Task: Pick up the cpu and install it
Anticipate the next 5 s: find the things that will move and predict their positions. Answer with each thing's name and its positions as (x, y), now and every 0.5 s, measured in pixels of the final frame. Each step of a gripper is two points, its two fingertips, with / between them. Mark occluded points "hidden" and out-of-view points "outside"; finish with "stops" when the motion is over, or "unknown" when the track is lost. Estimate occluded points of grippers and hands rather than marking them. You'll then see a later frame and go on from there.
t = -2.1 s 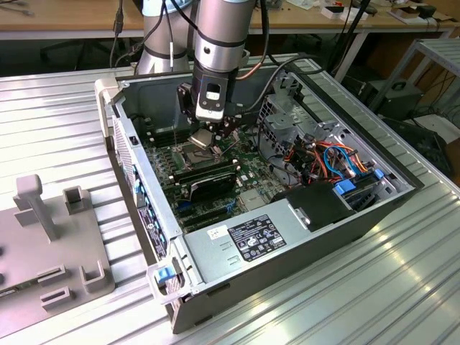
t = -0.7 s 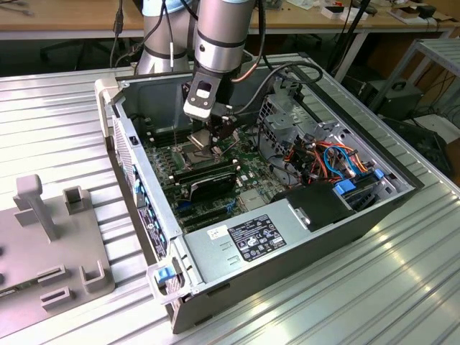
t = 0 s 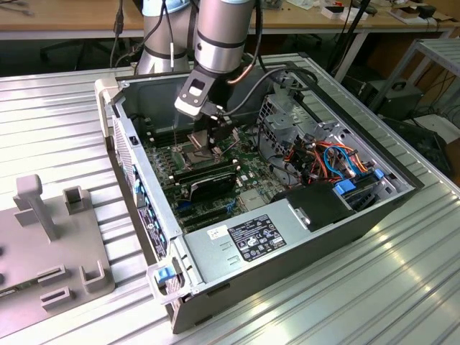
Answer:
square silver CPU: (201, 140) (201, 140) (201, 141) (200, 142) (199, 144) (199, 146) (198, 148) stops
gripper: (210, 146)/(199, 132) (209, 147)/(200, 133) (209, 147)/(200, 133) (208, 150)/(199, 136) (207, 151)/(198, 137) (206, 151)/(197, 137) (205, 153)/(196, 139) (205, 156)/(196, 142) stops

